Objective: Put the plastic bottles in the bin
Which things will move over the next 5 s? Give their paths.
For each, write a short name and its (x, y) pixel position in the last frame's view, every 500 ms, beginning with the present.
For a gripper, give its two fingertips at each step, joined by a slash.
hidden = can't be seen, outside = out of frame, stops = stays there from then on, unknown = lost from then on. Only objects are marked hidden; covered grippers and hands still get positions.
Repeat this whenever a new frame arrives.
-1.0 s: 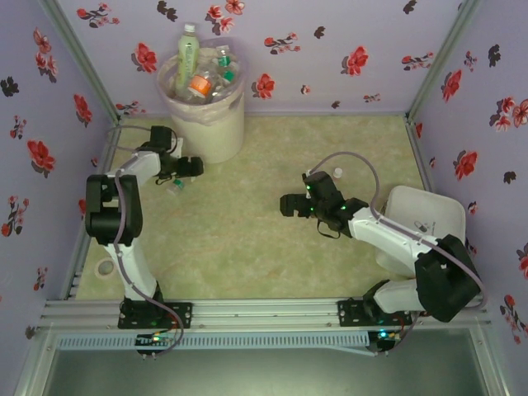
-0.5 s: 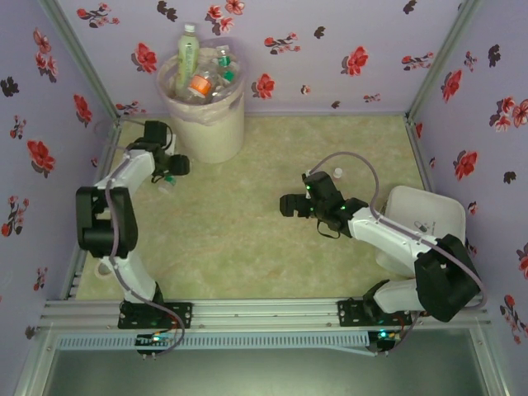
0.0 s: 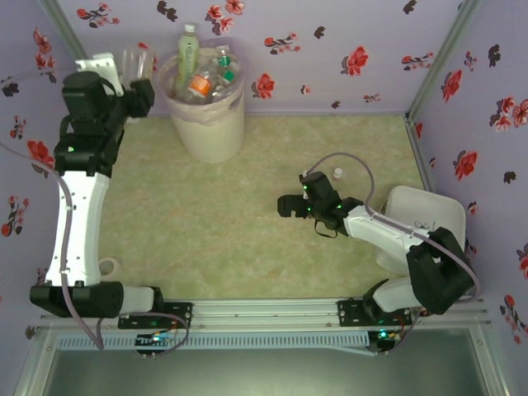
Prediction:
clear bottle with green cap: (136, 81) (159, 50) (171, 64) (174, 73) (176, 79) (178, 86) stops
pale green bottle: (186, 60) (186, 60) (188, 60) (189, 59) (196, 60) (205, 60) stops
clear bottle with orange label: (200, 84) (200, 84) (200, 84) (200, 84) (204, 88) (209, 92) stops
robot's left gripper: (122, 86)/(144, 83) (149, 46)/(165, 40) (159, 65)/(180, 56) (162, 58)/(180, 52) (174, 76)/(185, 73) (161, 53)/(183, 49) (122, 112)/(158, 107) (138, 198)/(168, 193) (145, 189)/(174, 186) (142, 186)/(170, 182) (141, 184)/(170, 180)
robot's right gripper: (284, 203)/(311, 202) (285, 196)/(312, 196) (287, 195)/(314, 194) (287, 196)/(314, 195) (286, 197)/(313, 196) (281, 190)/(308, 189) (303, 172)/(333, 171) (350, 181)/(379, 187) (352, 184)/(382, 189) (361, 176)/(390, 184) (362, 176)/(390, 183)

